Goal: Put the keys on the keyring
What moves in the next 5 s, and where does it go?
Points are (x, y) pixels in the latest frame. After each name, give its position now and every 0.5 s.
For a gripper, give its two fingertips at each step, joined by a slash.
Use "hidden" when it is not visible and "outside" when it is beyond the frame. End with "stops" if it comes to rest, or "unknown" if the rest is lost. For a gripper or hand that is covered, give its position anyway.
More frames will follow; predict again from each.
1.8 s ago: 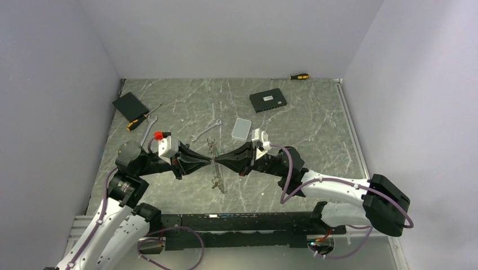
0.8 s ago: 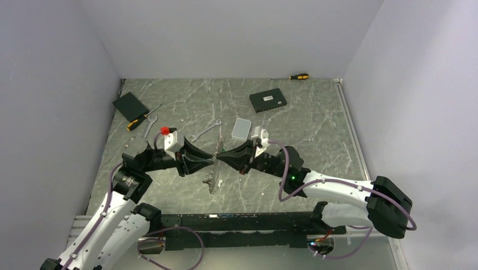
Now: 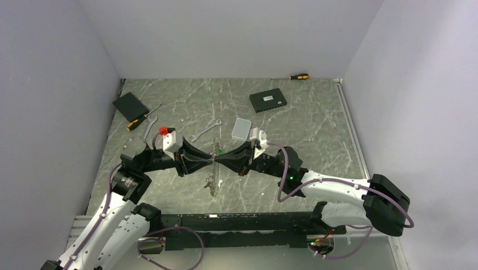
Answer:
large metal keyring: (216, 167) (215, 166) (211, 170) (211, 170) (211, 170) (210, 168) (208, 165) (204, 156) (220, 164) (214, 166) (209, 166)
green-tagged key: (220, 153) (220, 153) (217, 156) (216, 156) (216, 156) (215, 154) (214, 150) (213, 142) (208, 161) hidden hidden
robot's left gripper: (212, 157)/(212, 161) (211, 156)/(212, 163) (207, 151)/(210, 160) (209, 155)/(210, 159) (211, 156)/(211, 159) (209, 151)/(211, 159) (209, 151)/(210, 154) (208, 146)/(208, 146) (210, 152)/(210, 152) (210, 157)/(210, 157) (209, 161)/(209, 161)
robot's right gripper: (214, 159)/(214, 159) (213, 159)/(213, 159) (212, 163)/(212, 163) (212, 163)/(212, 162) (212, 161)/(212, 161) (211, 159)/(211, 159) (210, 155)/(210, 155) (208, 147)/(208, 147) (207, 157)/(209, 149) (215, 166)/(218, 154) (215, 170)/(217, 161)

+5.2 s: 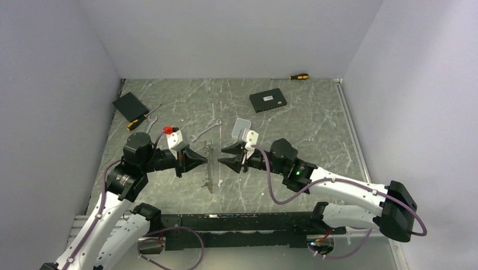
large metal keyring: (209, 166) (200, 170) (173, 157) (152, 153) (146, 149) (146, 156) stops
dark-headed key: hidden hidden (182, 151) (178, 157) (177, 157) (176, 157) (176, 157) (177, 157) (176, 157) (178, 158) (186, 164)
robot's left gripper: (207, 160)/(207, 160) (198, 154)/(198, 154) (161, 142)/(161, 142) (133, 143)/(133, 143) stops
robot's right gripper: (218, 159)/(221, 150) (219, 138)/(224, 132) (197, 136)/(202, 131) (176, 159)/(179, 153) (178, 159)/(181, 154) (179, 156)/(180, 153) (180, 154)/(180, 154) (183, 160)/(185, 155) (176, 154)/(179, 148) (173, 154)/(175, 150) (184, 159)/(184, 159)

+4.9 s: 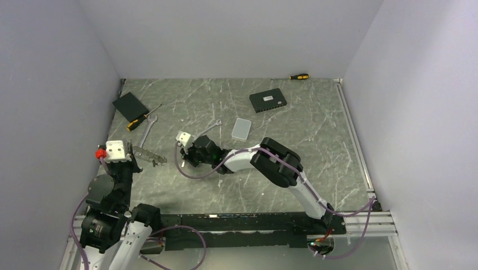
large metal keyring: (148, 156) (153, 151) (155, 151) stops
dark-headed key: (184, 163) (208, 178) stops
robot's left gripper: (130, 143)/(130, 143) (135, 142)/(135, 142) (140, 140)/(140, 140) stops
robot's right gripper: (182, 157)/(182, 157) (209, 173)/(209, 171) (212, 173)/(215, 167) (215, 181)/(218, 175) (213, 177)/(214, 174) (213, 177)/(215, 172) (212, 177)/(215, 171) (209, 176)/(212, 168) (210, 172)/(210, 172) (211, 166)/(211, 166) (206, 169)/(210, 162)

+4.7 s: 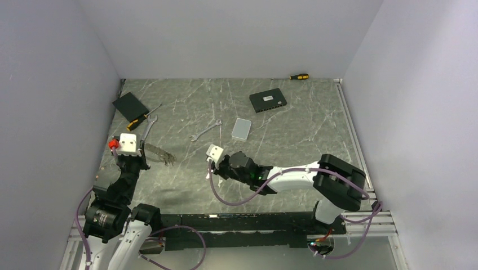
large metal keyring: (158, 154) (158, 154) (158, 154) (158, 153) (158, 152) (159, 151) (159, 152) (158, 153) (159, 152) (180, 157) (204, 168)
dark-headed key: (208, 175) (208, 176) (208, 176) (208, 176) (210, 175) (211, 175) (211, 175) (211, 175) (217, 171) (225, 173) (231, 181)
robot's left gripper: (142, 140)/(142, 140) (143, 140)/(143, 140) (143, 140)/(143, 140) (143, 140)/(143, 140) (144, 140)/(144, 140) (144, 140)/(144, 140) (144, 140)/(144, 140) (144, 140)/(144, 140) (144, 140)/(144, 140) (163, 141)/(163, 141) (201, 157)/(201, 157)
robot's right gripper: (210, 165)/(211, 162) (203, 167)/(208, 161) (208, 170)/(212, 166) (208, 170)/(212, 167) (212, 168)/(216, 165) (213, 167)/(216, 165) (213, 168)/(217, 165) (216, 168)/(216, 168) (222, 165)/(222, 165) (226, 169)/(226, 169) (229, 179)/(229, 179)

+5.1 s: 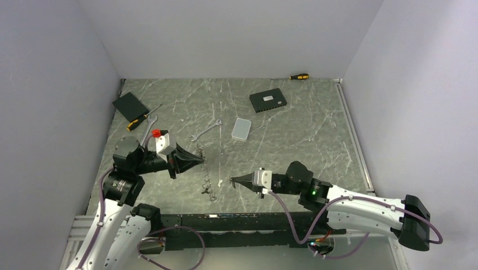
large metal keyring: (205, 172) (211, 178) (214, 179) (214, 180) (213, 179) (213, 178) stops
dark-headed key: (233, 183) (229, 175) (223, 179) (217, 178) (217, 178) (218, 176) (220, 172) (218, 172) stops
robot's left gripper: (203, 160)/(203, 160) (209, 168)/(209, 168) (212, 171)/(212, 171) (212, 170)/(212, 170) (212, 170)/(212, 170) (210, 166)/(210, 166) stops
robot's right gripper: (231, 179)/(231, 179) (229, 173)/(229, 173) (222, 175)/(222, 175) (216, 171)/(216, 170) (215, 169)/(215, 169) (221, 172)/(221, 172) (219, 166)/(219, 166) (216, 167)/(216, 166) (214, 167)/(214, 167) stops

